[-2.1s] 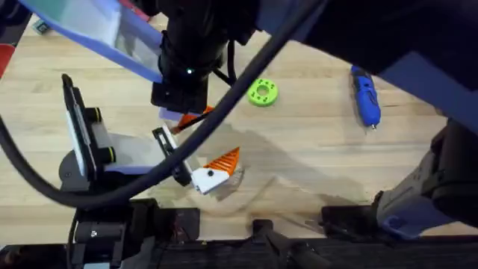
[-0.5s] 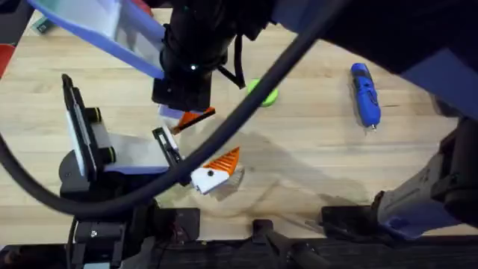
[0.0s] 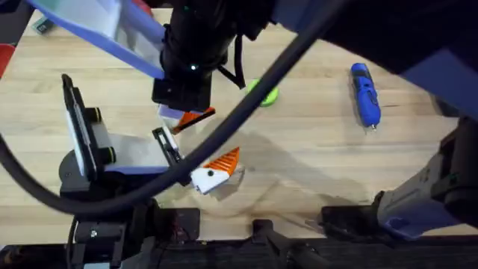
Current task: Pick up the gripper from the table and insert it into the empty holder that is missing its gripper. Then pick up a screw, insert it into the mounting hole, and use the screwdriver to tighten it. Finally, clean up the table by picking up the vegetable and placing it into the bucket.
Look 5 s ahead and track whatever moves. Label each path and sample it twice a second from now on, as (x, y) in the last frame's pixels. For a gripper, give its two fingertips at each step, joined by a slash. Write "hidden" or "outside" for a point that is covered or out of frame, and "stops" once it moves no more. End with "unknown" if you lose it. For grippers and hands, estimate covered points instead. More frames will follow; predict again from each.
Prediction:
small black screw: hidden hidden hidden hidden hidden hidden hidden hidden (178, 115) (189, 134) (189, 134)
left gripper: (216, 111)/(239, 147) (216, 111)/(239, 147) (216, 111)/(239, 147) (216, 111)/(239, 147) (216, 111)/(239, 148) (216, 112)/(239, 148) (216, 111)/(239, 148) (216, 111)/(239, 148) (216, 111)/(239, 148) (226, 127)/(227, 129) (226, 127)/(227, 129)
right gripper: (177, 108)/(182, 107) (177, 108)/(182, 107) (177, 111)/(182, 110) (177, 113)/(182, 112) (176, 119)/(183, 106) (174, 123)/(188, 89) (197, 113)/(224, 68) (263, 90)/(299, 62) (302, 75)/(344, 58) (307, 86)/(351, 78) (333, 87)/(374, 85)

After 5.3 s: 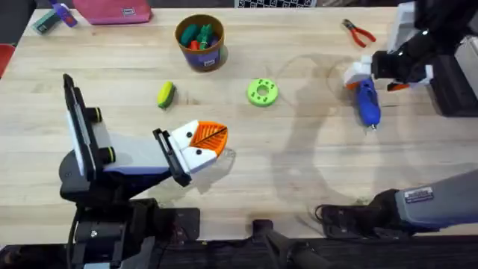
blue electric screwdriver: (366, 96) (366, 96) (364, 94) (364, 94) (365, 95) (366, 95) (365, 94) (375, 74) (394, 43) (394, 10) (338, 7)
right gripper: (348, 88)/(388, 90) (343, 95)/(381, 93) (352, 93)/(374, 93) (352, 93)/(374, 93) (347, 93)/(375, 92) (342, 91)/(382, 90) (348, 89)/(377, 89) (364, 64)/(386, 66) (384, 24)/(408, 28) outside outside

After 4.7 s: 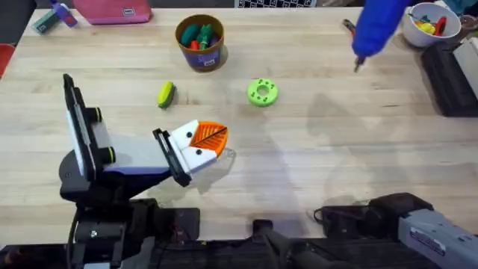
blue electric screwdriver: (384, 6) (307, 7) (235, 27) (186, 58) (164, 62) (147, 63) (133, 63) (136, 67) (141, 64) stops
right gripper: outside outside outside (167, 43)/(174, 20) (149, 70)/(153, 39) (139, 80)/(140, 45) (127, 90)/(127, 48) (130, 90)/(130, 51) (134, 84)/(135, 47) (133, 86)/(134, 50) (133, 89)/(134, 53)

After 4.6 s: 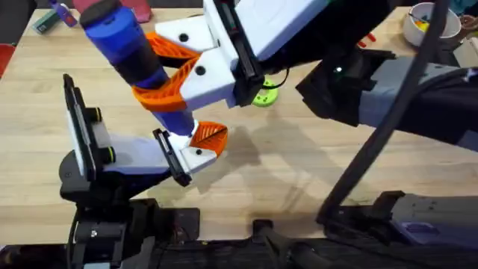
blue electric screwdriver: (139, 66) (141, 68) (141, 69) (138, 68) (138, 69) (138, 70) (139, 71) (140, 72) (138, 72) (133, 63) (200, 34)
right gripper: (132, 87)/(133, 51) (134, 89)/(134, 53) (134, 90)/(134, 54) (131, 88)/(132, 53) (130, 88)/(131, 53) (131, 89)/(131, 54) (131, 90)/(132, 55) (132, 90)/(133, 56) (132, 92)/(131, 56) (128, 89)/(127, 46) (179, 3)/(188, 0)

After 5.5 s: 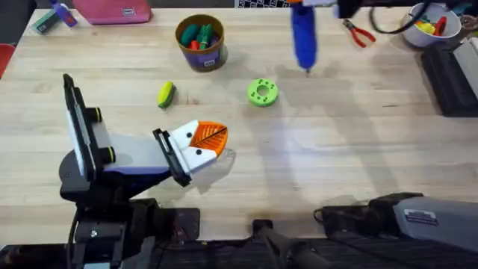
blue electric screwdriver: (302, 27) (316, 56) (329, 85) stops
yellow and green toy corn: (166, 94) (166, 94) (166, 94) (166, 94) (166, 94) (166, 94) (166, 94) (166, 94) (166, 94) (163, 91) (161, 65)
small black screw: (189, 134) (189, 134) (189, 134) (187, 130) (176, 116) hidden hidden hidden hidden hidden hidden
left gripper: (226, 127)/(227, 129) (226, 127)/(227, 129) (226, 127)/(227, 129) (225, 125)/(229, 133) (213, 109)/(235, 139) (186, 86)/(218, 112) (156, 61)/(194, 78) (139, 60)/(178, 68) (144, 86)/(180, 91) (152, 91)/(178, 96) (157, 64)/(172, 68)
right gripper: (290, 1)/(308, 0) (300, 47)/(314, 39) (311, 93)/(321, 78) (309, 97)/(322, 71) (295, 33)/(324, 15) (302, 45)/(338, 32) (315, 81)/(354, 70) (322, 103)/(364, 94) stops

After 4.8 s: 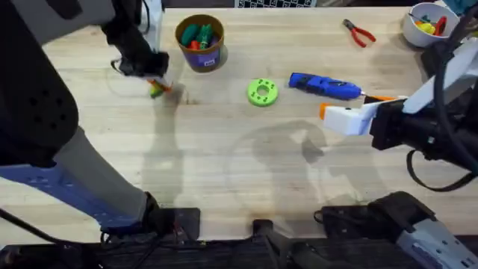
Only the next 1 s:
yellow and green toy corn: (159, 85) (163, 33) (189, 31)
left gripper: (155, 85)/(170, 90) (160, 32)/(175, 35) (184, 28)/(199, 32)

